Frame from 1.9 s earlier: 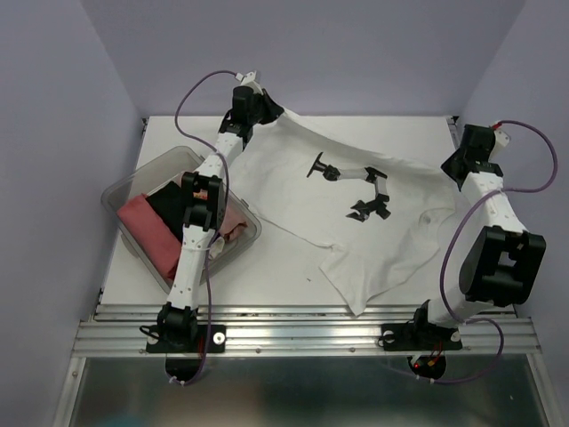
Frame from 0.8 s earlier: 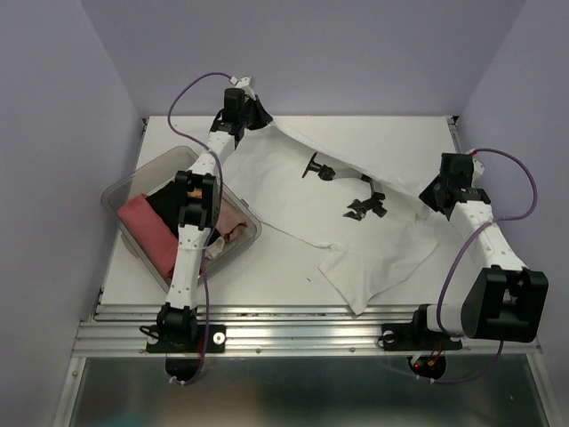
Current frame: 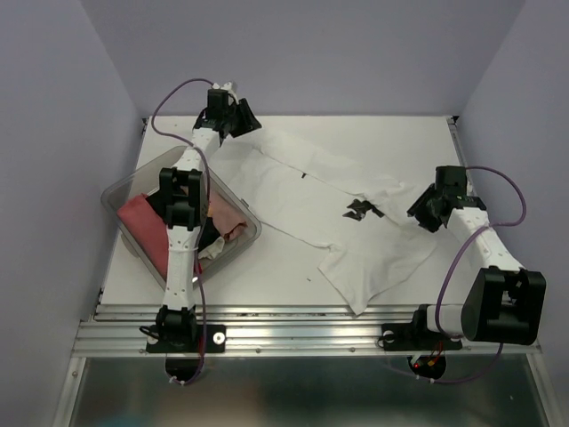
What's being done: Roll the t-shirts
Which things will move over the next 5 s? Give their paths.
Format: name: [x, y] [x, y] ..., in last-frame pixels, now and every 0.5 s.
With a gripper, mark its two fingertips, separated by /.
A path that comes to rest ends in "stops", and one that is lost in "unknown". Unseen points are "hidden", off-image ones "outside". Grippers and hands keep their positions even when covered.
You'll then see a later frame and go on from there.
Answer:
white t-shirt: [347, 202] [347, 202] [347, 202] [347, 202] [347, 202] [346, 202] [345, 205] [347, 203] [355, 197] [366, 189] [366, 189]
robot's left gripper: [250, 130]/[260, 126] [272, 126]/[283, 123] [282, 147]/[292, 144] [278, 149]/[288, 147] [277, 150]/[287, 148] [277, 151]/[287, 148] [277, 151]/[287, 148] [276, 151]/[286, 148] [276, 151]/[286, 148] [282, 145]/[292, 143] [273, 127]/[284, 125]
robot's right gripper: [412, 215]/[421, 223] [405, 196]/[415, 204] [387, 193]/[397, 201] [370, 203]/[380, 209] [352, 221]/[364, 226] [372, 206]/[382, 210] [379, 233]/[379, 233] [418, 218]/[418, 218] [432, 198]/[432, 198] [441, 180]/[441, 180] [428, 178]/[429, 179]

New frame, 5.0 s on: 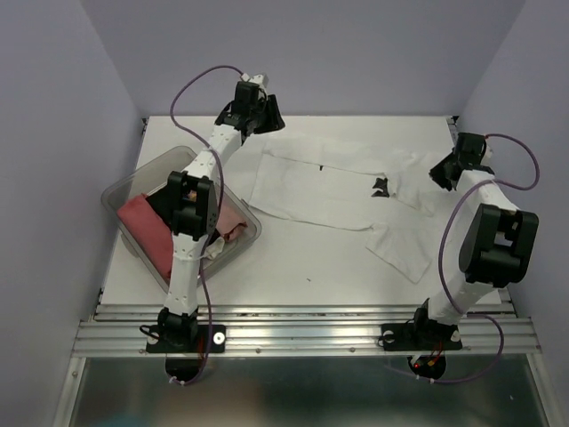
robot's left gripper: [273, 128]/[285, 126] [289, 160]/[300, 160] [286, 171]/[296, 171] [293, 157]/[303, 157] [277, 153]/[288, 153] [256, 169]/[268, 165] [253, 186]/[267, 177] [253, 190]/[264, 182] [258, 191]/[258, 191] [256, 192]/[256, 192] [256, 187]/[256, 187]
robot's right gripper: [431, 176]/[432, 177] [393, 207]/[395, 209] [402, 213]/[407, 216] [401, 215]/[405, 218] [398, 207]/[406, 212] [396, 204]/[408, 211] [394, 200]/[406, 208] [394, 200]/[406, 208] [394, 201]/[406, 209] [399, 221]/[416, 235] [400, 266]/[413, 283]

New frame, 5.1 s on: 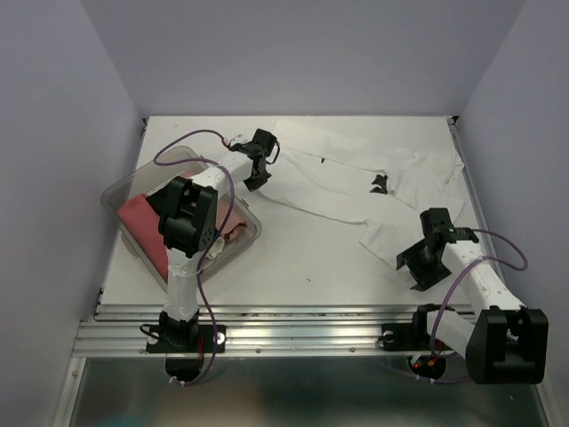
white t-shirt: [365, 183] [365, 183] [365, 183] [365, 183] [365, 183] [365, 180] [364, 174] [363, 171] [363, 169] stops
robot's left gripper: [256, 187]/[256, 187] [256, 187]/[256, 187] [256, 187]/[256, 187] [256, 187]/[256, 187] [256, 186]/[256, 186] [256, 180]/[256, 180] [254, 160]/[254, 160] [256, 158]/[256, 158] [259, 149]/[259, 149] [264, 134]/[264, 134] [270, 135]/[270, 135]
robot's right gripper: [400, 270]/[412, 287] [401, 274]/[409, 287] [402, 260]/[410, 276] [402, 261]/[410, 279] [409, 270]/[409, 270] [424, 235]/[424, 235] [436, 214]/[436, 214] [440, 203]/[440, 203] [444, 192]/[444, 192] [444, 183]/[444, 183] [445, 182]/[445, 182]

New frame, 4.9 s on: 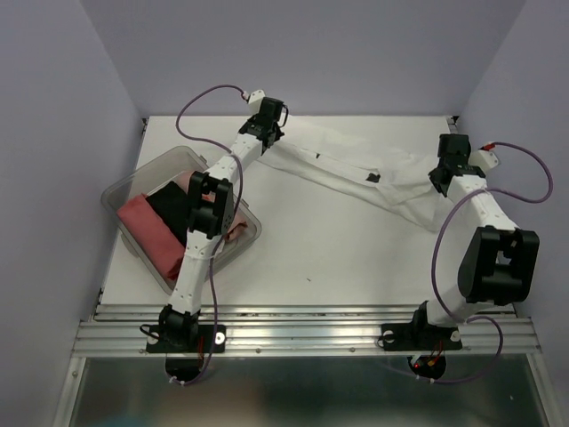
robot's left gripper: [270, 135]/[270, 135] [269, 134]/[269, 134] [263, 140]/[273, 135] [254, 127]/[272, 119] [259, 123]/[278, 116] [264, 135]/[282, 129] [264, 135]/[282, 130] [264, 136]/[282, 130] [264, 141]/[282, 136] [267, 150]/[284, 146] [269, 157]/[286, 152]
robot's right gripper: [444, 183]/[444, 183] [445, 175]/[445, 175] [441, 165]/[441, 165] [421, 163]/[432, 174] [402, 183]/[412, 195] [399, 181]/[408, 191] [401, 181]/[402, 183] [400, 163]/[400, 163] [390, 155]/[392, 159] [405, 138]/[412, 147] [423, 197]/[430, 205]

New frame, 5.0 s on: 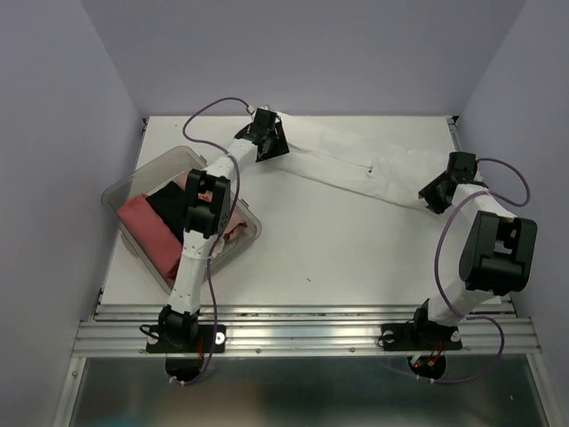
robot's left gripper: [269, 157]/[286, 152] [270, 156]/[287, 150] [271, 155]/[287, 149] [269, 155]/[286, 149] [264, 153]/[281, 147] [263, 155]/[280, 149] [262, 157]/[279, 151] [267, 170]/[285, 166] [273, 186]/[293, 185] [261, 163]/[279, 159] [268, 146]/[285, 143]
robot's right gripper: [423, 197]/[430, 205] [442, 198]/[452, 209] [439, 209]/[444, 219] [440, 213]/[440, 213] [450, 211]/[450, 211] [448, 210]/[453, 219] [416, 181]/[416, 181] [416, 169]/[416, 169] [403, 159]/[405, 160] [343, 165]/[343, 165] [391, 178]/[391, 178]

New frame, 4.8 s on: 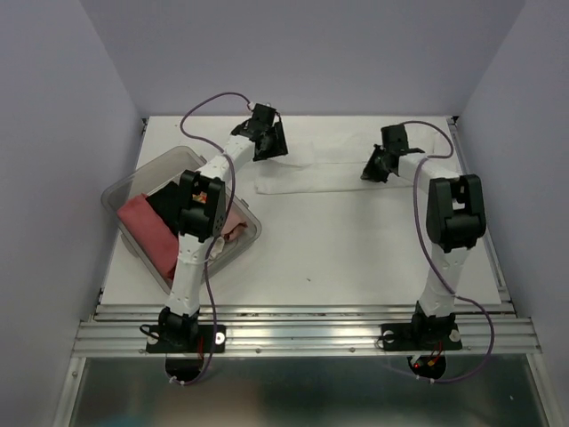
white t-shirt: [353, 161] [352, 161] [350, 160] [352, 172] [353, 184] [358, 189] [364, 195] [364, 195] [364, 195] [347, 202] [335, 207]
robot's left gripper: [267, 157]/[284, 153] [265, 152]/[282, 149] [265, 166]/[282, 163] [299, 230]/[318, 233] [291, 192]/[312, 194] [285, 186]/[305, 186] [289, 189]/[308, 189] [290, 191]/[309, 192] [280, 193]/[300, 194] stops
robot's right gripper: [365, 176]/[365, 176] [414, 176]/[414, 176] [411, 165]/[411, 165] [401, 149]/[403, 151] [384, 165]/[388, 168] [345, 213]/[350, 215] [369, 242]/[374, 245] [392, 168]/[401, 175] [379, 143]/[387, 149] [338, 150]/[347, 154] [324, 154]/[338, 158]

